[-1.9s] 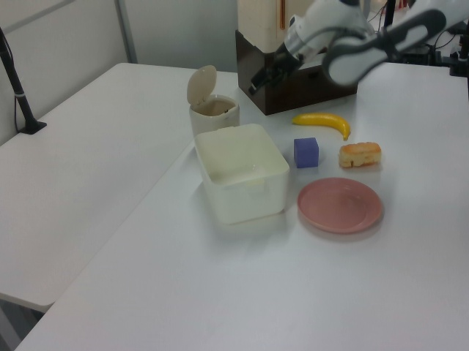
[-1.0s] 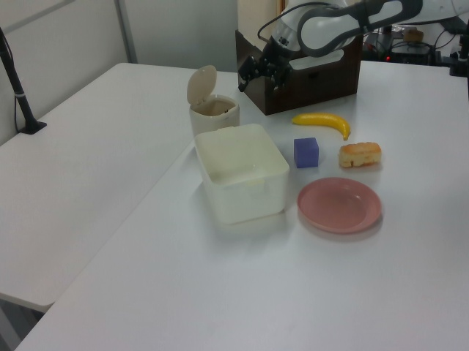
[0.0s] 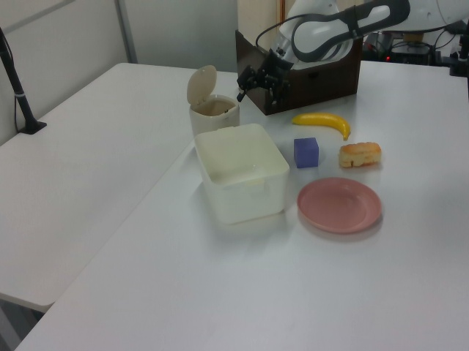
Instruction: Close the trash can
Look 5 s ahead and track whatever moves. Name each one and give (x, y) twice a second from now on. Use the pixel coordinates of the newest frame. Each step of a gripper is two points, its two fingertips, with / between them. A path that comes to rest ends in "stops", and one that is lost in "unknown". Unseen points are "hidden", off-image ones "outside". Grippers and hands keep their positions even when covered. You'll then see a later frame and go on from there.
small cream trash can with hinged lid: (213, 112) (213, 112) (213, 112) (213, 112) (213, 112) (221, 117) (222, 118) (224, 117) (227, 114) (234, 107) (233, 108)
gripper: (265, 108)/(240, 101) (270, 101)/(246, 91) (274, 109)/(249, 100) (264, 116)/(239, 107) (255, 116)/(230, 106) (253, 123)/(229, 113) (253, 123)/(229, 113) (256, 122)/(231, 112) (267, 120)/(242, 111) (277, 117)/(251, 109) (277, 117)/(251, 109)

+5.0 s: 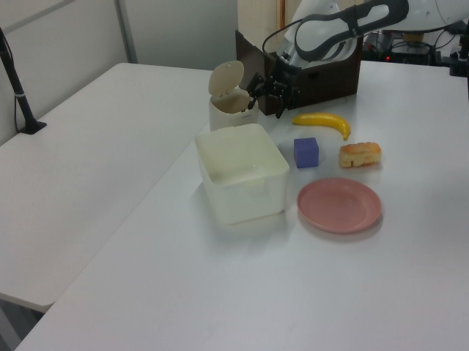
gripper: (277, 117)/(251, 109) (274, 111)/(248, 102) (269, 100)/(244, 89) (270, 63)/(246, 48) (270, 31)/(249, 6) (281, 23)/(258, 2) (320, 28)/(294, 25) (324, 27)/(298, 24) (320, 27)/(297, 23) (310, 35)/(290, 33) (275, 47)/(272, 47)

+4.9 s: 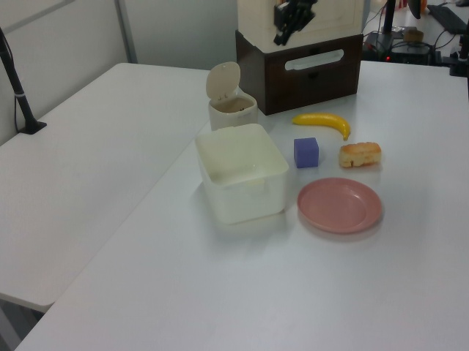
small cream trash can with hinged lid: (232, 109) (232, 109) (232, 109) (232, 109) (232, 109) (232, 109) (232, 111) (233, 115) (234, 117) stops
gripper: (283, 44)/(277, 44) (244, 53)/(244, 53) (228, 42)/(228, 42) (223, 54)/(223, 54) (222, 55)/(222, 55) (222, 64)/(222, 64) (219, 72)/(219, 72) (219, 88)/(218, 88) (220, 101)/(220, 101) (225, 106)/(224, 106) (226, 106)/(226, 106)

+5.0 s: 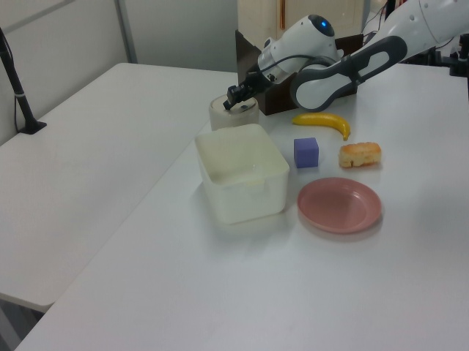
gripper: (226, 106)/(226, 106) (231, 107)/(231, 107) (236, 104)/(236, 104) (242, 97)/(242, 97) (250, 94)/(250, 94) (254, 102)/(254, 102) (252, 103)/(252, 103) (245, 104)/(245, 104) (245, 101)/(245, 101) (243, 92)/(243, 92) (253, 51)/(253, 51)

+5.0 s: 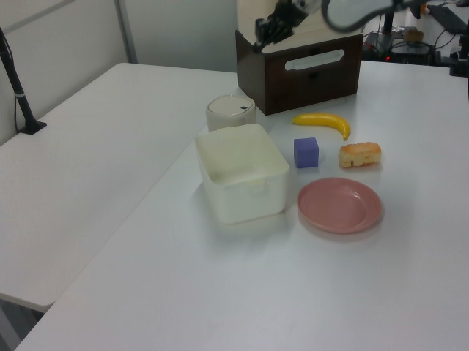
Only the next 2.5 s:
gripper: (255, 50)/(254, 50) (311, 33)/(311, 33) (369, 11)/(365, 12) (385, 4)/(365, 9) (383, 6)/(372, 15) (377, 19)/(365, 28)

